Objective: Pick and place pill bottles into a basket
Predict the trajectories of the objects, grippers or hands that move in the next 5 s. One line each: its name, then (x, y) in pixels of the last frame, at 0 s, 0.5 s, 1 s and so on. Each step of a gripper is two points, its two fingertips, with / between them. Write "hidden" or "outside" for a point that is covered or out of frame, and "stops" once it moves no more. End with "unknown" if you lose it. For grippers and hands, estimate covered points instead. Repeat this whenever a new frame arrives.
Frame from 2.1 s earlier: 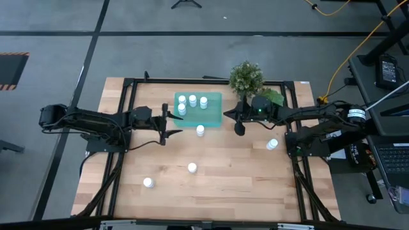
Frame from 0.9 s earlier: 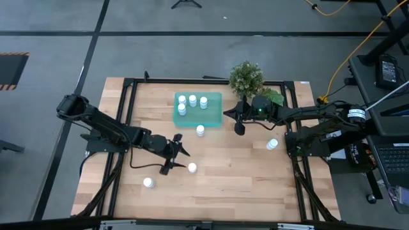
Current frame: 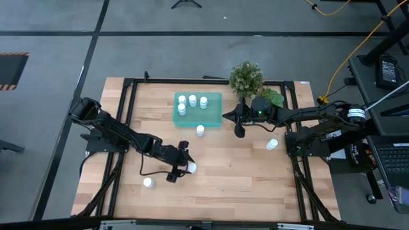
white pill bottle: (192, 168) (192, 168) (192, 168) (192, 168) (192, 169) (192, 169) (191, 167) (186, 147) (188, 126) (190, 117) (192, 111)
robot's left gripper: (194, 163)/(191, 173) (193, 163)/(190, 173) (194, 161)/(191, 171) (194, 162)/(191, 172) (194, 163)/(190, 173) (195, 164)/(192, 171) (193, 163)/(191, 169) (187, 143)/(186, 150) (188, 120)/(189, 127) (187, 109)/(189, 115) (193, 104)/(194, 110)

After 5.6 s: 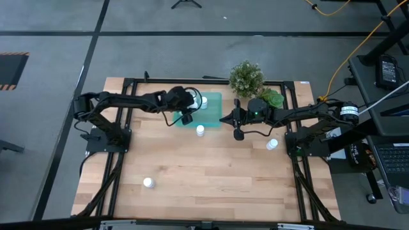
robot's left gripper: (194, 103)/(195, 108) (195, 101)/(197, 106) (194, 102)/(196, 107) (192, 103)/(195, 108) (192, 103)/(194, 108) (192, 103)/(195, 109) (192, 102)/(195, 108) (190, 96)/(193, 102) (192, 105)/(193, 113) (196, 123)/(195, 131) (196, 124)/(195, 133)

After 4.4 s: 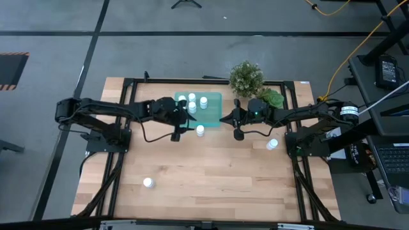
white pill bottle: (200, 131) (200, 131) (200, 131) (200, 131) (200, 131) (200, 131) (200, 131) (200, 130) (200, 128) (201, 119) (203, 114)
robot's left gripper: (196, 121)/(195, 129) (196, 124)/(195, 133) (194, 122)/(194, 130) (196, 126)/(197, 135) (198, 126)/(198, 135) (201, 126)/(201, 136) (201, 127)/(202, 136) (202, 129)/(202, 134) (203, 129)/(203, 134) (200, 111)/(201, 117) (204, 111)/(204, 117)

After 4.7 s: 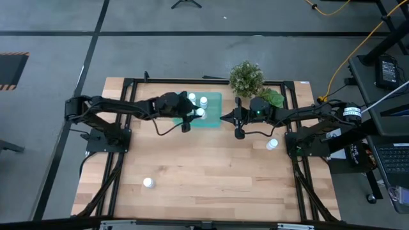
robot's left gripper: (201, 109)/(201, 115) (204, 111)/(205, 116) (202, 104)/(204, 110) (202, 102)/(203, 107) (203, 102)/(204, 107) (202, 103)/(203, 108) (201, 102)/(203, 107) (201, 103)/(203, 108) (201, 102)/(203, 109) (203, 101)/(205, 108) (205, 99)/(207, 106)

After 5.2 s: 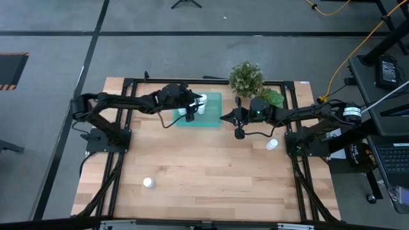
robot's left gripper: (202, 97)/(203, 104) (185, 104)/(185, 104) (175, 122)/(175, 122) (174, 124)/(174, 125) (175, 122)/(175, 122) stops
robot's right gripper: (220, 119)/(220, 118) (220, 119)/(220, 119) (221, 119)/(221, 119) (218, 128)/(218, 127) (232, 134)/(232, 134) (257, 138)/(257, 138) (269, 143)/(269, 143) (271, 144)/(272, 143) (273, 145)/(279, 137) stops

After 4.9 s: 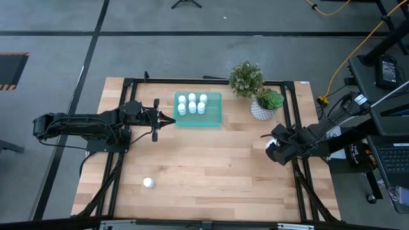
white pill bottle: (272, 144) (272, 144) (272, 144) (272, 144) (272, 144) (272, 144) (272, 144) hidden hidden hidden (229, 135)
robot's right gripper: (271, 145)/(279, 138) (270, 147)/(280, 141) (270, 148)/(280, 144) (268, 145)/(279, 143) (269, 143)/(280, 143) (267, 143)/(278, 143) (268, 143)/(277, 143) (268, 144)/(275, 143) (260, 148)/(266, 146) (246, 148)/(251, 144) (229, 137)/(232, 131)

